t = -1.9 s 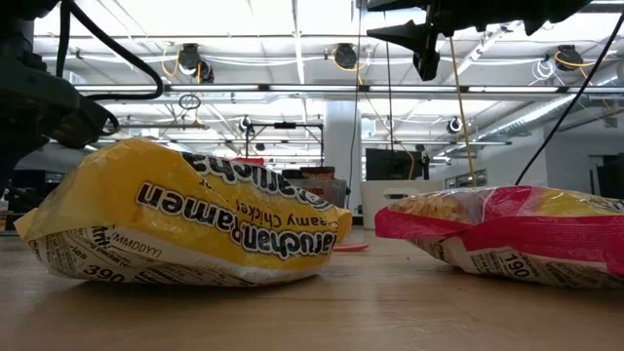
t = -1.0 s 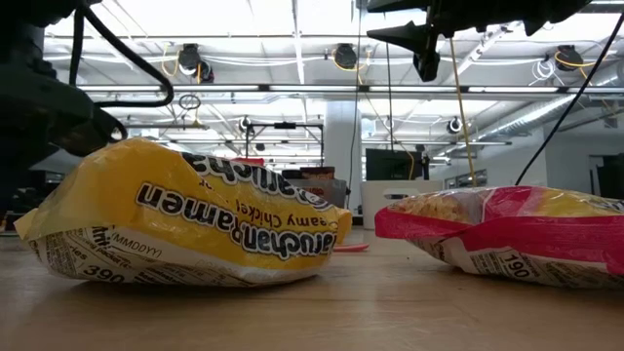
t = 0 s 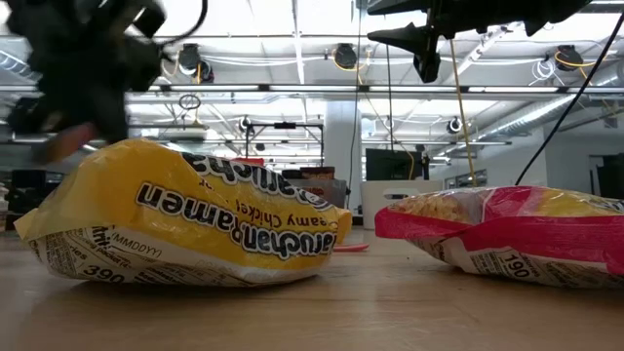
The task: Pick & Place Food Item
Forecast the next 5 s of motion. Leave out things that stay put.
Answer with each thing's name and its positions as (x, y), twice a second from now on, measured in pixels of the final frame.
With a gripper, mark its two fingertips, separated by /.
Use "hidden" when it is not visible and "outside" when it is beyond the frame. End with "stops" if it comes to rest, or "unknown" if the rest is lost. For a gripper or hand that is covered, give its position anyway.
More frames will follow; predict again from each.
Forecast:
iridescent spoon: (66, 142) (221, 30) (240, 9) hidden hidden hidden hidden hidden hidden hidden hidden
robot's left gripper: (121, 153)/(122, 152) (240, 29)/(241, 27) (257, 15)/(258, 13) (270, 2)/outside outside outside outside outside outside outside outside
robot's right gripper: (365, 26)/(365, 46) outside/(363, 10) outside outside outside outside outside outside outside outside (339, 2)/(339, 2)

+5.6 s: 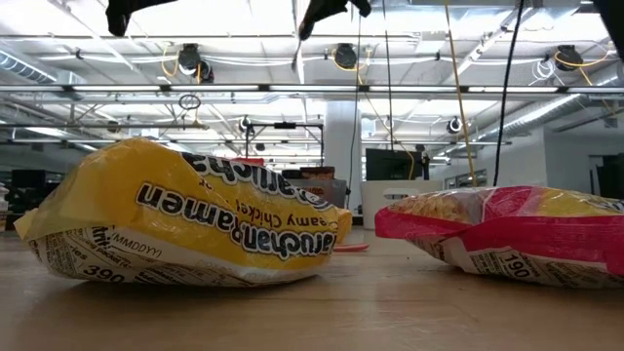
iridescent spoon: (298, 47) (291, 79) (280, 90) (260, 96) (270, 109) (317, 120) (354, 140) (391, 159) (402, 172) (401, 184) (399, 194)
robot's left gripper: outside outside (182, 3)/outside (183, 5)/outside (183, 7)/outside (182, 13)/outside (182, 15)/outside (182, 15)/outside (182, 15)/outside (182, 16)/outside (188, 24)/outside
robot's right gripper: (307, 30)/(307, 30) (304, 56)/(304, 56) (294, 69)/(294, 69) (272, 72)/(272, 72) (275, 91)/(275, 91) (320, 99)/(320, 99) (365, 99)/(365, 99) (394, 137)/(395, 137) (396, 153)/(396, 153) (406, 175)/(406, 175) (395, 184)/(395, 184)

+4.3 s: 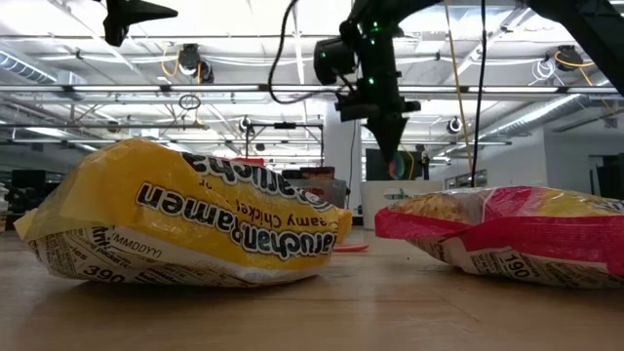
iridescent spoon: (400, 179) (402, 192) (395, 198) (389, 199) hidden hidden hidden hidden hidden hidden hidden
robot's left gripper: (182, 16)/outside (185, 20)/outside (189, 24)/outside (189, 24)/outside (189, 24)/outside (189, 24)/outside (189, 24)/outside (192, 9)/outside outside outside outside
robot's right gripper: (398, 164)/(398, 164) (401, 183)/(401, 183) (393, 185)/(393, 184) (383, 186)/(384, 186) (378, 198)/(378, 198) (370, 199)/(373, 198) (364, 197)/(375, 196) (347, 109)/(359, 115) outside outside outside

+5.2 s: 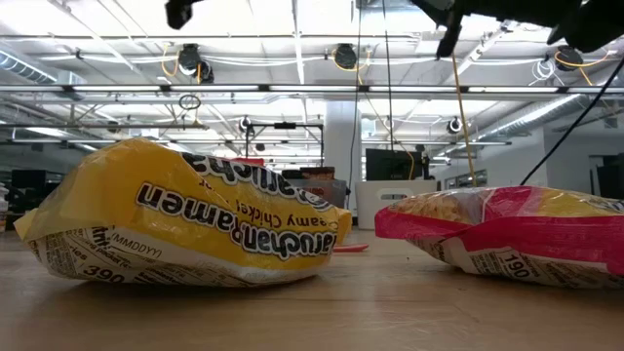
robot's left gripper: outside outside (216, 25)/outside (79, 71)/(72, 35) (24, 83)/(9, 60) outside outside (41, 88)/(14, 57) (100, 41)/outside outside outside
robot's right gripper: outside outside/(387, 15) (376, 11)/(377, 27) (363, 25)/(365, 39) (359, 21)/(362, 37) (356, 27)/(359, 43) (355, 24)/(358, 41) (352, 18)/(355, 35) (342, 11)/(345, 31) outside outside

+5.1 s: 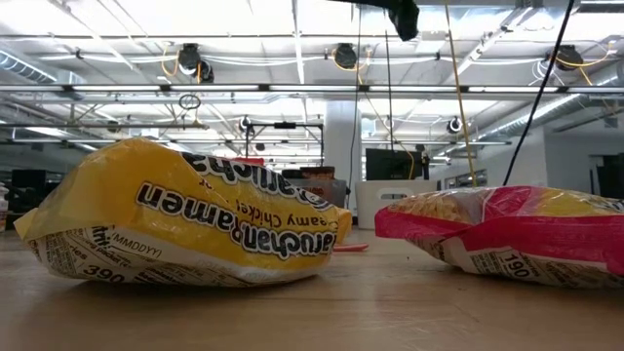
yellow ramen packet: (182, 216) (182, 216) (182, 216) (182, 216) (182, 216) (182, 216) (182, 217) (183, 220) (195, 224) (232, 215) (263, 170)
robot's left gripper: outside outside outside outside outside outside/(43, 103) outside/(60, 174) outside/(70, 209) (31, 271)/(72, 230) (98, 249)/(100, 247) (190, 74)/(191, 73)
robot's right gripper: outside/(323, 9) outside/(320, 11) outside outside outside outside outside outside outside stops

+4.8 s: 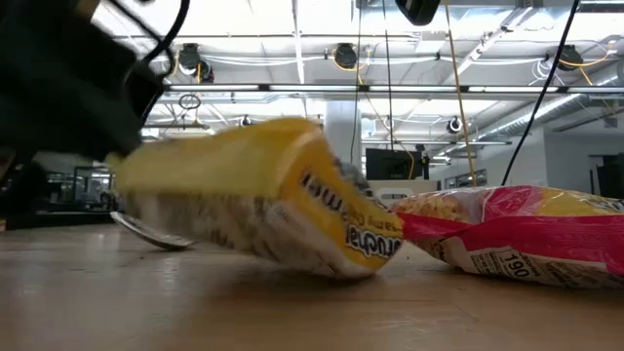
yellow ramen packet: (263, 196) (263, 130) (263, 64) (277, 46) (305, 31) (293, 23) (295, 20) stops
robot's left gripper: (140, 172)/(141, 171) outside outside outside outside outside outside outside outside outside outside
robot's right gripper: outside outside outside outside outside/(327, 6) (312, 1)/(330, 14) outside/(324, 4) outside outside outside outside

